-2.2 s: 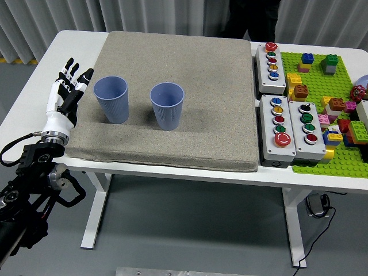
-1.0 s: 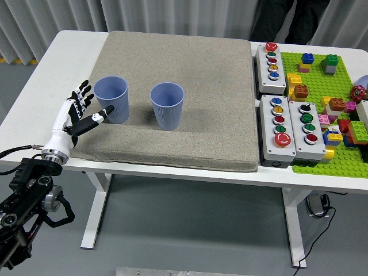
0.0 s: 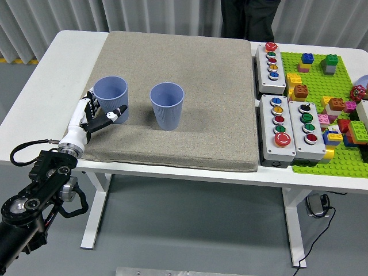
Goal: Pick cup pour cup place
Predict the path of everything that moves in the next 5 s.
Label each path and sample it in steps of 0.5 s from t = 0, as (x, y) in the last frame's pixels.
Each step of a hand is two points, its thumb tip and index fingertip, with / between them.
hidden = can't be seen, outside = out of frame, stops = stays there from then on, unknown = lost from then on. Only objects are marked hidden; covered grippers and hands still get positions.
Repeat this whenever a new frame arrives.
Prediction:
blue ribbed plastic cup: (113, 99) (113, 99) (113, 99) (114, 99) (113, 101) (112, 94) (121, 79) (132, 73) (138, 74) (145, 74) (145, 76)
white and black robot hand: (125, 107)/(102, 84) (128, 102)/(102, 80) (130, 99)/(106, 76) (131, 98)/(109, 79) (131, 98)/(111, 84) (129, 93)/(109, 77) (140, 85)/(119, 62) (150, 86)/(134, 56) (155, 93)/(147, 57) (160, 94)/(155, 56) (159, 96)/(158, 58)

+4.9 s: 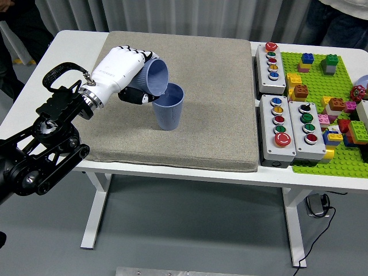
blue ribbed plastic cup: (144, 76) (146, 75) (147, 76) (149, 74) (149, 72) (147, 68) (138, 63) (121, 64) (108, 77) (113, 91) (118, 103)
white and black robot hand: (159, 97)/(158, 58) (159, 95)/(162, 57) (158, 97)/(163, 59) (158, 95)/(166, 57) (157, 94)/(166, 57) (157, 89)/(162, 51) (155, 79)/(144, 43) (139, 67)/(115, 47) (125, 73)/(99, 62) (133, 89)/(107, 73) (137, 100)/(113, 86)
human hand, dark sleeve on the left: outside outside outside outside outside (194, 5)/(190, 7) (210, 7)/(206, 10) (226, 13)/(223, 17) (224, 16)/(220, 21) (219, 10)/(216, 15) (212, 5)/(208, 8)
human hand, dark sleeve on the right: (13, 3)/(3, 10) outside outside outside (164, 2)/(159, 6) (194, 5)/(188, 10) (209, 8)/(204, 14) (227, 16)/(222, 23) (223, 21)/(219, 28) (215, 15)/(211, 20) (206, 5)/(203, 11)
human hand, white sleeve: outside outside (248, 8)/(244, 13) (254, 15)/(249, 21) (323, 16)/(316, 17) (353, 26)/(347, 24) (362, 30)/(356, 26) outside outside outside outside

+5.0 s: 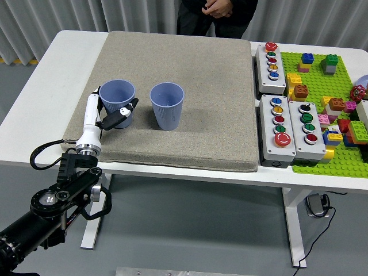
white and black robot hand: (137, 100)/(113, 86) (139, 100)/(115, 85) (138, 100)/(117, 81) (136, 107)/(115, 85) (136, 105)/(113, 82) (105, 72)/(95, 67) (83, 68)/(87, 75) (82, 70)/(87, 76) (84, 72)/(88, 73) stops
human hand, dark sleeve on the left: (212, 5)/(208, 8) (192, 6)/(190, 10) (162, 8)/(160, 13) (145, 12)/(140, 21) (141, 29)/(143, 34) (139, 28)/(141, 33) (140, 28)/(142, 33) outside outside outside (193, 3)/(194, 9)
human hand, dark sleeve on the right: (206, 5)/(203, 11) (188, 8)/(185, 14) (158, 10)/(155, 16) (143, 20)/(138, 25) (149, 30)/(144, 36) (147, 28)/(148, 33) (148, 29)/(149, 33) (147, 29)/(149, 33) (148, 29)/(150, 33) (159, 22)/(160, 26) (190, 1)/(188, 6)

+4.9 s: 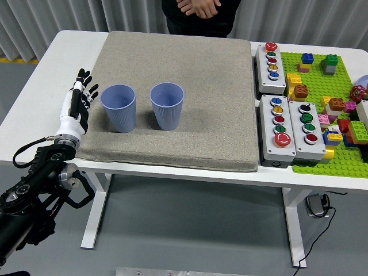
human hand, dark sleeve on the right: (183, 1)/(179, 6) (219, 1)/(223, 5) (269, 1)/(277, 3) (305, 1)/(312, 3) (320, 1)/(327, 2) (319, 2)/(327, 5) (300, 7)/(304, 13) (263, 17)/(268, 22) (260, 20)/(266, 25) (263, 20)/(269, 26) (265, 21)/(270, 27)

